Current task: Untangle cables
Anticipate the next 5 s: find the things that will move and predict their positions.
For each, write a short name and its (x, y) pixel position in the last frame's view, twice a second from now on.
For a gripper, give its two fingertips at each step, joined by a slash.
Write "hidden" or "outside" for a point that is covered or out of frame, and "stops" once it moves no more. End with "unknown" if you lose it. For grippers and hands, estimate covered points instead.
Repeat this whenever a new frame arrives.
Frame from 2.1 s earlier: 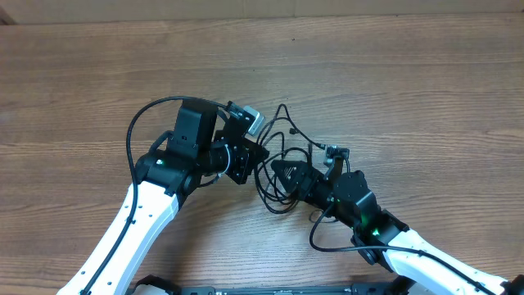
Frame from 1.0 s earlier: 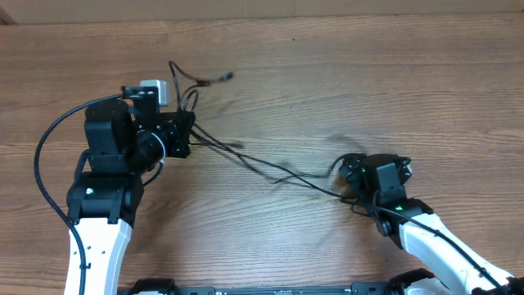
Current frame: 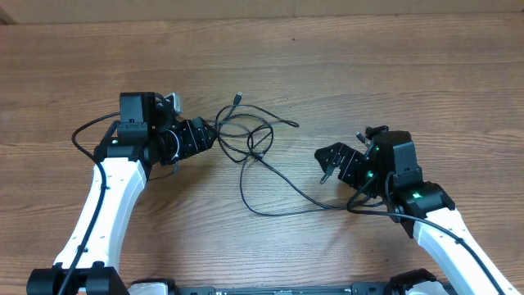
thin black cable: (299, 179) (297, 177) (296, 176) (296, 176) (338, 148) (391, 133) (446, 127) (458, 125) (483, 100) (518, 111) (522, 115)
robot's left gripper: (193, 144)/(216, 133) (198, 151)/(228, 136) (183, 159)/(217, 144) stops
robot's right gripper: (318, 155)/(345, 170) (271, 165)/(296, 167) (245, 158)/(264, 167) (247, 145)/(247, 146) (302, 114)/(302, 114) (416, 74)/(416, 74) outside outside outside outside outside

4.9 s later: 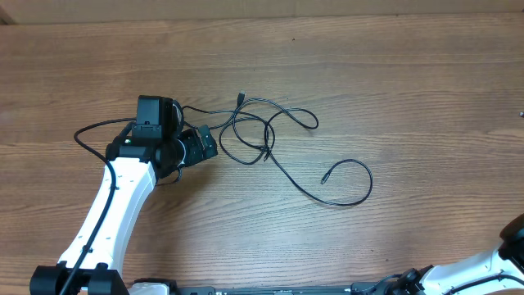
thin black cable: (522, 115) (522, 115) (515, 139) (508, 164) (504, 179) stops
long black cable: (291, 147) (291, 147) (291, 147) (291, 147) (291, 147) (291, 147) (291, 147) (292, 145) (305, 140) (305, 150) (299, 150)
short black cable: (235, 134) (235, 134) (235, 134) (235, 134) (235, 134) (235, 134) (235, 134) (237, 133) (247, 135) (251, 143) (251, 143)
robot's left gripper: (180, 160)/(214, 144) (180, 160)/(214, 144) (180, 160)/(214, 144) (180, 160)/(214, 144) (180, 160)/(214, 144) (180, 160)/(214, 144) (180, 160)/(214, 144) (180, 160)/(214, 144) (180, 160)/(214, 144) (181, 152)/(214, 137) (202, 152)/(231, 135)
robot's right gripper: outside outside outside outside (399, 53)/(432, 69) (299, 101)/(328, 124) (285, 100)/(302, 125) (279, 117)/(279, 117) (290, 91)/(290, 91) (280, 145)/(280, 145) (266, 140)/(267, 140)

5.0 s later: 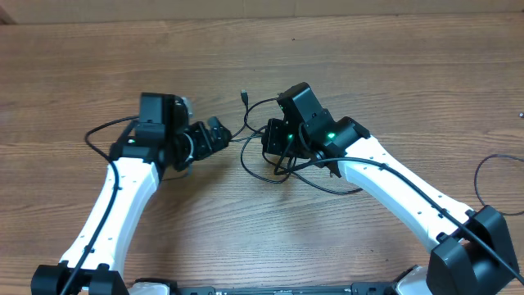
long black cable: (299, 150) (299, 150) (312, 119) (325, 88) (337, 57) (404, 57) (470, 57) (502, 68) (473, 47) (460, 60) (460, 69)
robot's left gripper: (202, 152)/(231, 135) (232, 151)/(257, 143) (246, 157)/(246, 156) (245, 155)/(245, 155) (244, 155)/(244, 155) (243, 155)/(245, 153) (242, 155)/(243, 154) (242, 155)/(244, 153) (241, 154)/(244, 151) (242, 153)/(244, 150) (242, 153)/(249, 147)
robot's right gripper: (266, 140)/(267, 140) (271, 148)/(271, 148) (276, 149)/(276, 149) (305, 54)/(305, 54) outside outside outside outside outside (511, 2)/(512, 2) (468, 20)/(508, 32)

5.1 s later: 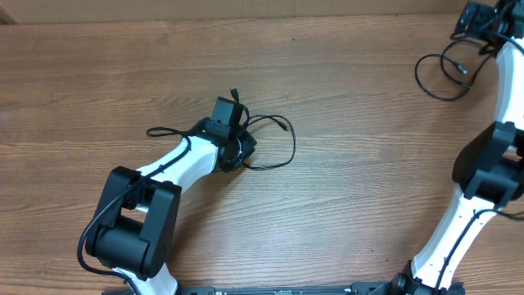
short black cable: (252, 134) (254, 134) (254, 134) (254, 134) (254, 134) (254, 134) (252, 134) (258, 125) (292, 110) (332, 94) (373, 78)
robot's left gripper: (246, 152)/(249, 150) (247, 158)/(247, 158) (202, 168)/(239, 153) (138, 176)/(172, 147) (121, 183)/(152, 150) stops
robot's right gripper: (468, 12)/(510, 25) (395, 27)/(432, 43) (301, 102)/(335, 111) (255, 119)/(284, 136) (231, 111)/(262, 128) (232, 116)/(264, 127) (233, 130)/(264, 129) (257, 128)/(257, 128) (315, 82)/(315, 82) (383, 42)/(384, 42) (375, 64)/(413, 70)

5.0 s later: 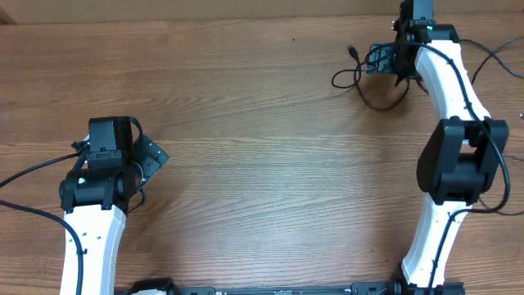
short black cable: (373, 78) (347, 110) stops
robot's right gripper: (375, 64)/(413, 70) (393, 5)/(433, 21) (408, 10)/(454, 26) (450, 52)/(509, 72) (454, 62)/(515, 81) (443, 57)/(501, 76) (442, 58)/(500, 76) (462, 79)/outside (481, 132)/outside (451, 143)/(510, 151) (428, 166)/(479, 171)

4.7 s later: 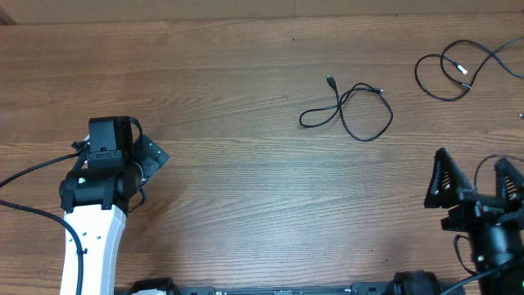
robot's left gripper: (121, 186)/(152, 153) (121, 186)/(152, 153) (121, 186)/(152, 153) (121, 187)/(152, 153) (121, 186)/(152, 153) (121, 187)/(152, 153) (121, 187)/(152, 153) (121, 187)/(152, 153) (110, 189)/(143, 154) (101, 220)/(135, 191) (124, 206)/(156, 189)
robot's right gripper: (443, 151)/(498, 160) (416, 163)/(464, 167) (397, 158)/(440, 161) (404, 156)/(446, 163) (399, 157)/(439, 162) (397, 157)/(438, 162) (392, 161)/(435, 165) stops

